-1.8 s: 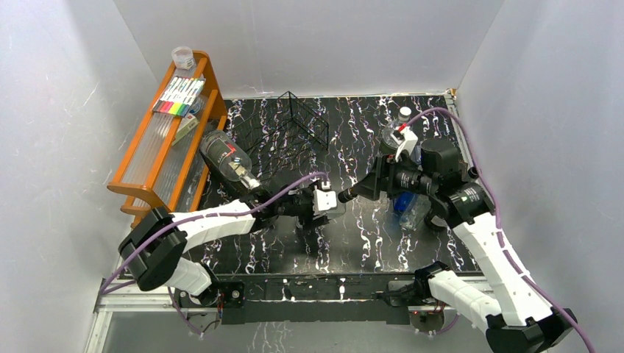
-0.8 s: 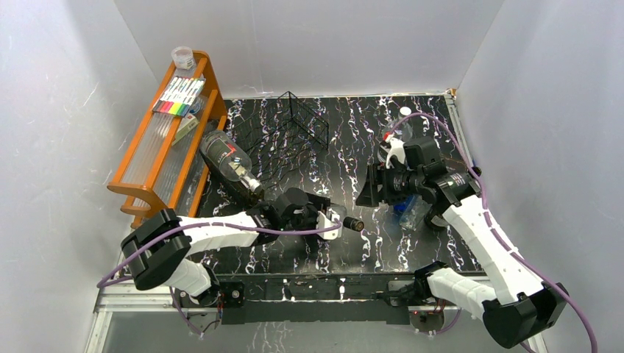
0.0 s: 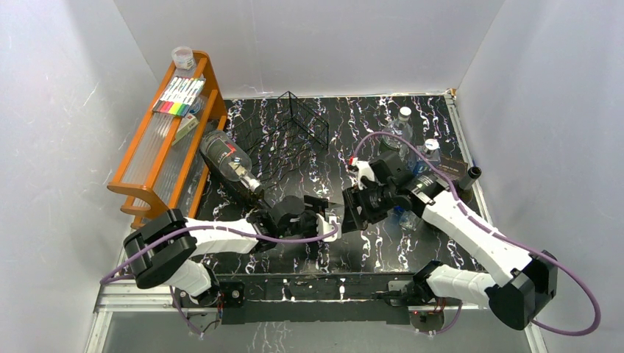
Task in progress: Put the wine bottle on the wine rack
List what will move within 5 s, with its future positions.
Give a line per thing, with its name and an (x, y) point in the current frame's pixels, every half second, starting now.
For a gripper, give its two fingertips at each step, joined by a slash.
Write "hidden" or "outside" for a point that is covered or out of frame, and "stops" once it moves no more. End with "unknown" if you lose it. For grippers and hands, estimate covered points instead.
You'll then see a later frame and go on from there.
square liquor bottle with black cap: (319, 215) (325, 223) (325, 224) (325, 225) (325, 226) (324, 227) (323, 227) (324, 226) (324, 222) (324, 218) (325, 215)
robot's left gripper: (328, 202)/(328, 222) (324, 213)/(324, 232) (323, 215)/(323, 234) (324, 214)/(324, 234) (325, 215)/(324, 234) (324, 216)/(323, 236) (325, 215)/(324, 235) (325, 216)/(324, 235) (324, 215)/(324, 235) (328, 202)/(332, 230) (326, 201)/(330, 229)
robot's right gripper: (343, 229)/(358, 223) (341, 231)/(356, 225) (341, 234)/(356, 226) (344, 241)/(359, 234) (343, 246)/(356, 240) (342, 248)/(354, 243) (342, 250)/(352, 245) (342, 248)/(351, 244) (344, 247)/(351, 243) (347, 237)/(354, 233) (347, 236)/(354, 232)

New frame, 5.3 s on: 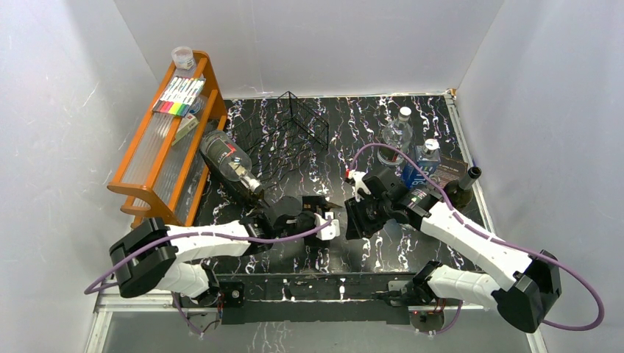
robot's left gripper: (327, 203)/(330, 230) (331, 205)/(331, 227) (329, 206)/(329, 228) (327, 206)/(327, 228) (323, 196)/(328, 227) (317, 189)/(326, 220) (318, 198)/(320, 228) (322, 203)/(320, 225) (321, 203)/(321, 225) (321, 203)/(320, 225) (315, 194)/(318, 225)
robot's right gripper: (347, 236)/(354, 233) (348, 240)/(355, 236) (340, 243)/(351, 238) (342, 243)/(349, 240) (344, 234)/(351, 230) (343, 234)/(350, 230) (342, 238)/(349, 235) (343, 243)/(350, 239) (336, 247)/(348, 241) (342, 246)/(349, 242) (340, 242)/(347, 237)

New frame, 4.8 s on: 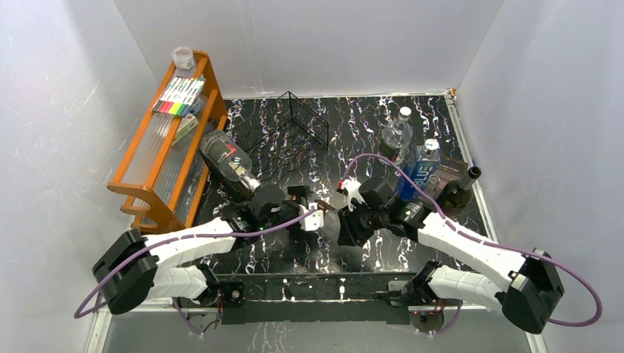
square liquor bottle with black cap: (320, 218) (314, 215) (314, 215) (313, 215) (313, 215) (322, 214) (327, 209) (327, 204) (326, 200) (324, 196) (323, 194)
robot's left gripper: (312, 193)/(316, 224) (309, 178)/(315, 210) (300, 160)/(318, 187) (286, 157)/(314, 169) (289, 182)/(316, 187) (284, 192)/(311, 195) (286, 187)/(312, 188) (265, 157)/(294, 156) (260, 155)/(290, 155) (257, 156)/(288, 155) (247, 143)/(280, 143)
robot's right gripper: (339, 240)/(345, 235) (335, 229)/(342, 224) (331, 226)/(338, 222) (332, 221)/(338, 218) (330, 244)/(337, 241) (334, 245)/(341, 243) (340, 245)/(349, 242) (332, 243)/(356, 235) (323, 226)/(346, 217) (325, 219)/(349, 210) (325, 215)/(349, 205)

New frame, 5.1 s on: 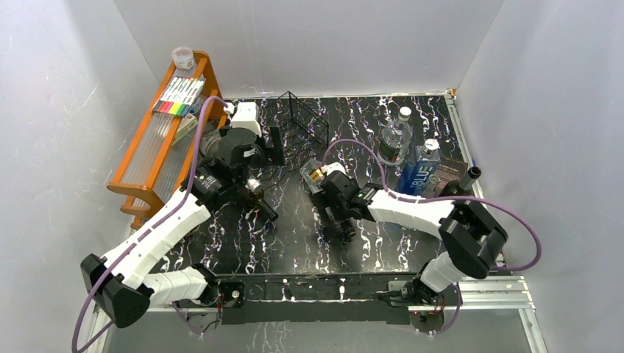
square liquor bottle with black cap: (323, 194) (329, 195) (326, 195) (327, 194) (326, 195) (313, 195) (304, 194) (297, 194) (291, 193) (284, 189) (268, 175)
robot's left gripper: (249, 144)/(281, 144) (247, 144)/(279, 145) (247, 144)/(279, 145) (246, 146)/(279, 147) (244, 146)/(277, 147) (237, 142)/(271, 144) (227, 134)/(262, 134) stops
robot's right gripper: (327, 217)/(350, 207) (324, 214)/(346, 203) (317, 208)/(340, 199) (324, 201)/(343, 198) (325, 210)/(348, 204) (326, 213)/(344, 205) (307, 216)/(325, 207) (300, 210)/(317, 202) (297, 213)/(314, 204) (290, 209)/(305, 200) (278, 200)/(293, 192)

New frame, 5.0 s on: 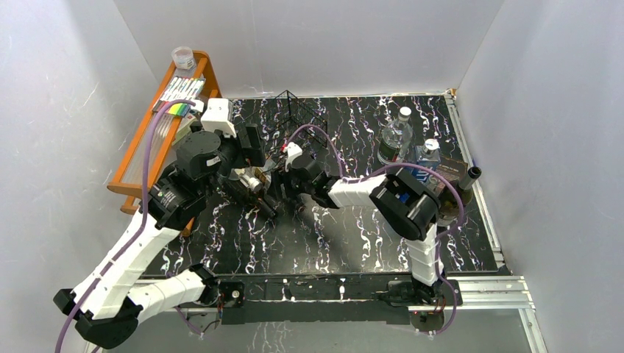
robot's left gripper: (228, 137)/(263, 139) (229, 139)/(264, 141) (227, 137)/(262, 139) (228, 137)/(263, 140) (229, 137)/(264, 141) (229, 138)/(264, 143) (227, 137)/(262, 143) (227, 143)/(261, 151) (234, 147)/(267, 155) (238, 147)/(271, 155) (241, 147)/(274, 155)
robot's right gripper: (269, 190)/(284, 183) (263, 183)/(282, 175) (270, 180)/(290, 173) (283, 198)/(301, 193) (288, 202)/(295, 200) (278, 199)/(296, 193) (296, 188)/(317, 181) (362, 146)/(393, 147) (407, 150)/(442, 157) (416, 171)/(443, 180) (427, 176)/(443, 182)

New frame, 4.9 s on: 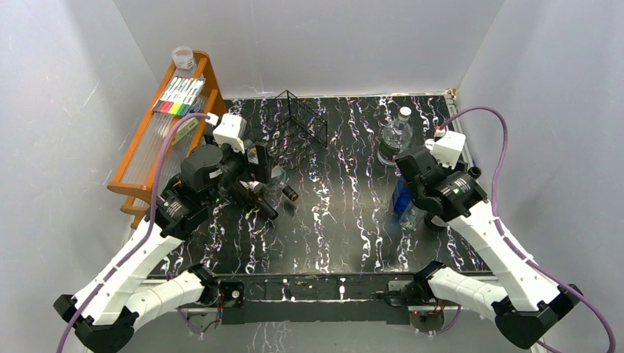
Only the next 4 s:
clear unlabelled glass bottle: (418, 206) (418, 206) (404, 204) (361, 207) (340, 205) (336, 204) (331, 204) (323, 203) (317, 205)
robot's left gripper: (241, 147)/(273, 155) (242, 148)/(274, 155) (269, 149)/(297, 162) (310, 189)/(327, 209) (319, 208)/(331, 229) (320, 209)/(328, 224) (317, 203)/(321, 222) (319, 187)/(318, 207) (316, 194)/(315, 214)
robot's right gripper: (420, 177)/(443, 184) (428, 175)/(440, 179) (414, 177)/(426, 179) (364, 177)/(373, 178) (350, 179)/(358, 180) (349, 179)/(356, 180) (343, 195)/(356, 193) (340, 204)/(356, 196) (335, 216)/(350, 203)

